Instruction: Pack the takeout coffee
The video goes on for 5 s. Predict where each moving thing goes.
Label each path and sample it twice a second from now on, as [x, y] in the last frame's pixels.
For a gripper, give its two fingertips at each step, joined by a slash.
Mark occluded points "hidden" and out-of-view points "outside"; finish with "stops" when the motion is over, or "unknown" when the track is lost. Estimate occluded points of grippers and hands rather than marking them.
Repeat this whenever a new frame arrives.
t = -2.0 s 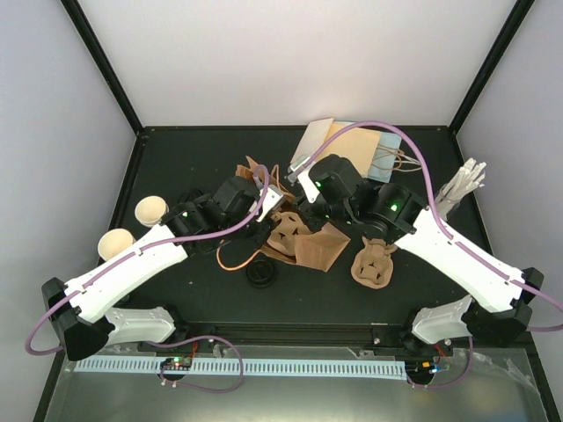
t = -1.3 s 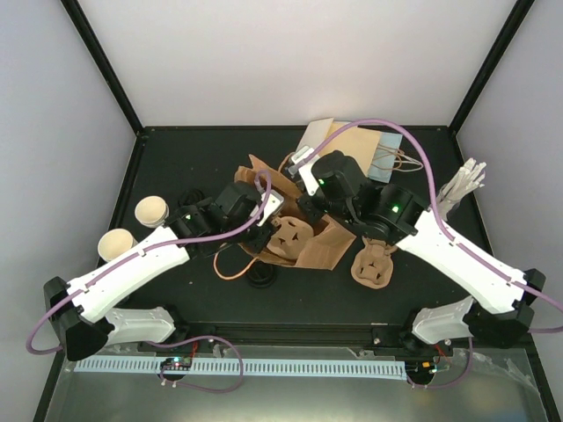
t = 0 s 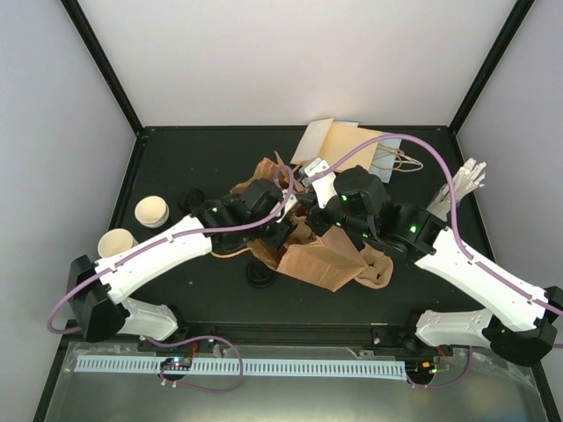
brown paper bag: [299, 229] [291, 231] [278, 238] [279, 242] [280, 245] [281, 247] [281, 250] [277, 256] [276, 256] [275, 252] [275, 251]
pulp cup carrier: [291, 229] [285, 236] [281, 247] [281, 250] [281, 253] [281, 255] [279, 260] [278, 261] [274, 259] [273, 255] [275, 254]
left gripper: [296, 228]/[293, 232] [289, 239]/[287, 243] [282, 247]/[280, 251] [283, 251]/[280, 255] [283, 254]/[281, 258] [283, 255]/[281, 258] [284, 260]/[281, 263] [286, 262]/[283, 265] [285, 259]/[283, 263] [282, 255]/[279, 259] [281, 255]/[278, 258]
right gripper: [297, 196]/[300, 201] [295, 193]/[297, 199] [286, 206]/[293, 215] [302, 206]/[299, 219] [318, 205]/[306, 222] [340, 193]/[337, 212] [334, 207]/[336, 224] [319, 218]/[325, 232] [315, 220]/[322, 233] [310, 220]/[317, 234] [313, 215]/[323, 236]

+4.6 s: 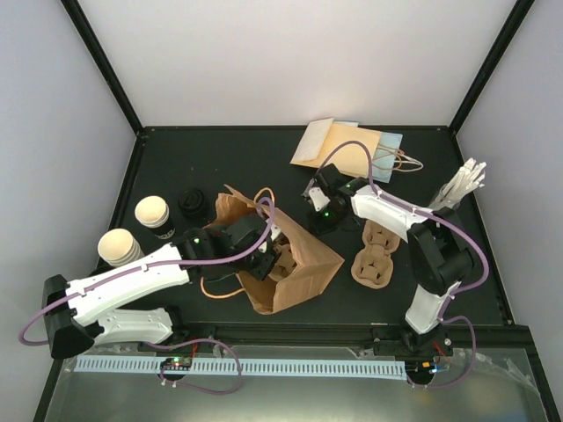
brown paper bag: [274, 251] [275, 250] [275, 250] [275, 250] [276, 248] [277, 244] [279, 239] [278, 240] [277, 244] [276, 248] [276, 250]
pulp cup carrier: [274, 253] [275, 254] [276, 255] [276, 255] [277, 254] [283, 249] [289, 250] [290, 249] [288, 252] [286, 255] [286, 256]
right gripper: [308, 220]/[315, 234] [315, 214]/[326, 237] [310, 223]/[319, 253] [284, 256]/[286, 289] [276, 266]/[290, 265] [272, 279]/[283, 278] [272, 282]/[283, 281] [276, 278]/[287, 276] [305, 244]/[314, 252] [335, 209]/[342, 227] [341, 217]/[345, 236]

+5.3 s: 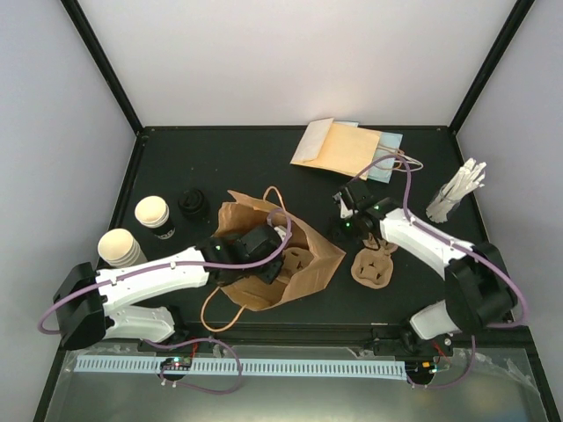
brown paper bag: [275, 251] [270, 256] [270, 248] [271, 244] [270, 245] [270, 245] [270, 244] [271, 241] [273, 238] stops
pulp cup carrier: [286, 257] [282, 260] [290, 254] [294, 250] [294, 250] [294, 251] [295, 249] [296, 246] [297, 246] [297, 246] hidden
left gripper: [286, 259]/[283, 264] [282, 263]/[280, 267] [290, 258]/[287, 262] [294, 255]/[291, 260] [293, 256]/[291, 260] [293, 257]/[290, 261] [294, 256]/[291, 260] [296, 255]/[294, 259] [301, 254]/[298, 259] [301, 251]/[296, 260] [300, 246]/[291, 262]
right gripper: [332, 224]/[337, 239] [318, 227]/[322, 241] [317, 216]/[325, 229] [320, 209]/[329, 220] [321, 209]/[326, 220] [321, 209]/[324, 220] [319, 211]/[322, 224] [316, 213]/[320, 229] [315, 212]/[322, 229] [316, 210]/[323, 228] [315, 204]/[321, 222]

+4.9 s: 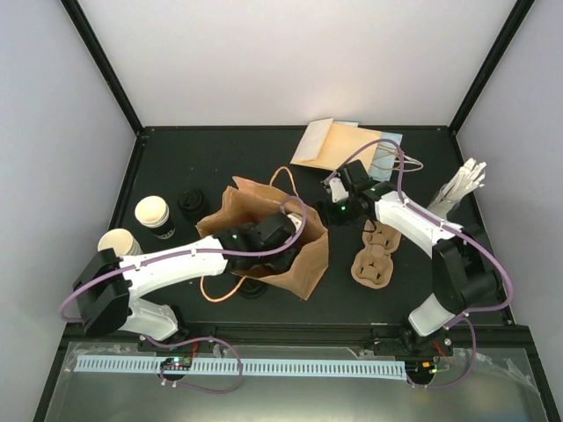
brown paper bag: [269, 236] [271, 235] [275, 235] [274, 240] [277, 239] [277, 239] [271, 239] [254, 240] [288, 213] stops
pulp cup carrier: hidden [274, 250] [276, 249] [273, 253] [274, 252] [273, 252] [263, 253] [244, 251] [298, 219] [294, 217] [289, 223]
black cup lid: [252, 284] [250, 286] [250, 286] [250, 286] [250, 286] [249, 286] [244, 292] [231, 305] stops
left gripper: [300, 246]/[291, 262] [303, 244]/[291, 265] [291, 236]/[277, 262] [287, 232]/[269, 259] [289, 232]/[270, 259] [288, 228]/[269, 256] [270, 207]/[258, 236] [183, 145]/[220, 159] [94, 165]/[126, 168] [169, 196]/[198, 197] [221, 231]/[229, 235]
right gripper: [315, 205]/[321, 222] [316, 201]/[321, 219] [301, 191]/[312, 210] [288, 202]/[301, 218] [286, 215]/[304, 231] [291, 213]/[304, 227] [298, 211]/[304, 222] [302, 206]/[306, 217] [306, 205]/[309, 215] stops

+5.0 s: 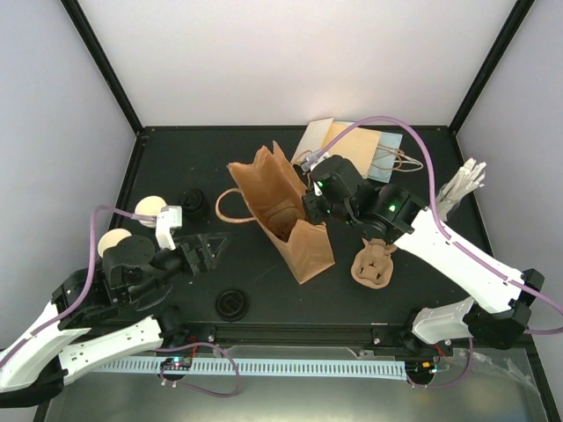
brown paper bag: [285, 210] [286, 212] [284, 211] [276, 201] [269, 191] [265, 185] [279, 198] [288, 218] [288, 231] [286, 241] [284, 251]
pulp cup carrier: [289, 223] [289, 224] [289, 224] [275, 211] [261, 198] [252, 187] [268, 194] [276, 212] [280, 222] [285, 227] [289, 232]
left gripper: [225, 234]/[231, 237] [249, 232]/[246, 240] [270, 220]/[268, 229] [262, 214]/[261, 222] [254, 208]/[253, 216] [247, 205]/[246, 212] [247, 216]/[245, 222] [249, 225]/[246, 230] [253, 227]/[250, 233] [259, 228]/[256, 233] [264, 228]/[262, 234]
right gripper: [304, 203]/[308, 213] [304, 207]/[308, 216] [304, 206]/[308, 215] [300, 212]/[308, 225] [295, 218]/[307, 235] [295, 225]/[311, 246] [320, 239]/[338, 263] [336, 234]/[347, 254] [331, 229]/[337, 246] [320, 227]/[322, 241] [309, 225]/[308, 235]

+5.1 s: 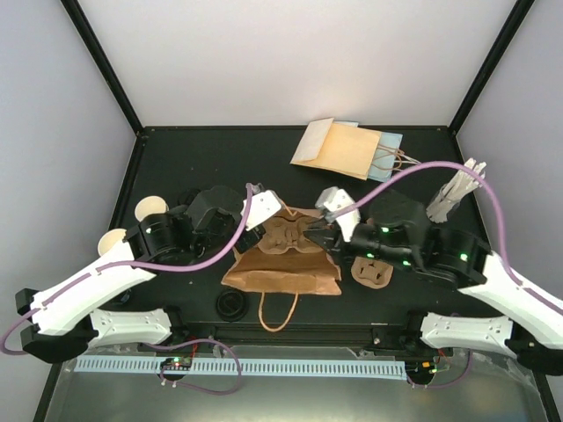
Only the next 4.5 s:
brown paper bag: [283, 253] [278, 242] [291, 229] [296, 227] [302, 231] [303, 234] [301, 233] [300, 229] [301, 220] [308, 237]
pulp cup carrier: [290, 234] [280, 227] [283, 214] [297, 212] [307, 213] hidden hidden hidden hidden [309, 220]
left gripper: [266, 229]/[263, 234] [267, 223]/[264, 229] [276, 216]/[273, 221] [289, 216]/[286, 222] [292, 217]/[289, 222] [289, 218]/[286, 223] [284, 220]/[282, 225] [281, 223]/[278, 229] [278, 228]/[276, 234] [281, 230]/[278, 236]
right gripper: [306, 224]/[304, 234] [297, 233]/[300, 243] [308, 234]/[313, 248] [303, 237]/[308, 254] [292, 238]/[298, 256] [285, 237]/[291, 254] [280, 233]/[285, 250] [277, 229]/[280, 245] [278, 224]/[277, 239] [266, 241]/[261, 254]

